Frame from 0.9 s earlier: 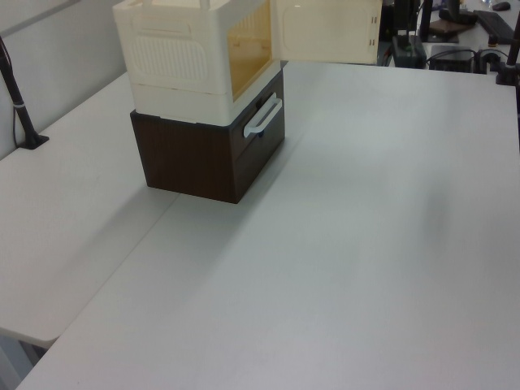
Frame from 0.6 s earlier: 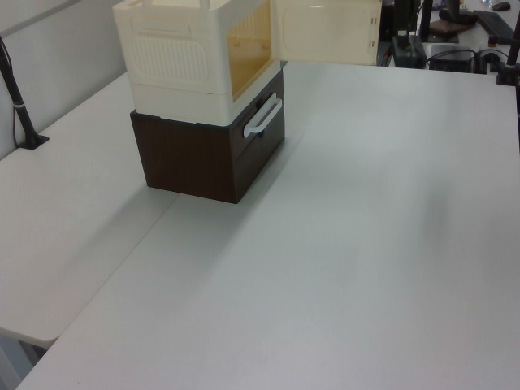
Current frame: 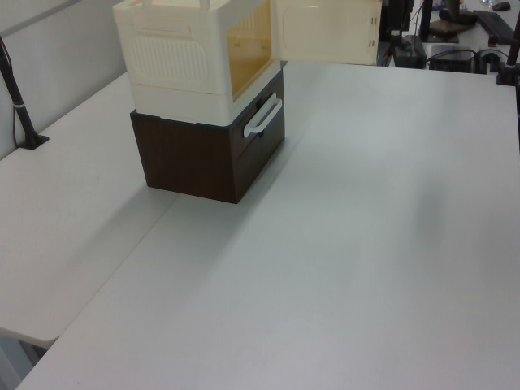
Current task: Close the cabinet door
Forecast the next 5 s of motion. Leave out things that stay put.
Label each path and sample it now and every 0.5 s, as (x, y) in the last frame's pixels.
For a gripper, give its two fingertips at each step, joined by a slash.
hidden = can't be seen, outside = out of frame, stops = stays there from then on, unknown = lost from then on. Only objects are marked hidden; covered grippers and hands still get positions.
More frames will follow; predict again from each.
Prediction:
cream cabinet door with orange handle: (328, 29) (328, 29) (328, 29) (328, 29) (324, 34) (305, 42) (273, 48) (258, 50) (252, 49) stops
gripper: (404, 31)/(396, 46) (403, 34)/(398, 45) (389, 13)/(389, 17) (383, 10)/(384, 13) (355, 26)/(356, 27) (329, 47)/(330, 48) (284, 61)/(283, 63) (257, 63)/(257, 64) (244, 53)/(243, 55) (270, 67)/(269, 68) (359, 55)/(355, 59)

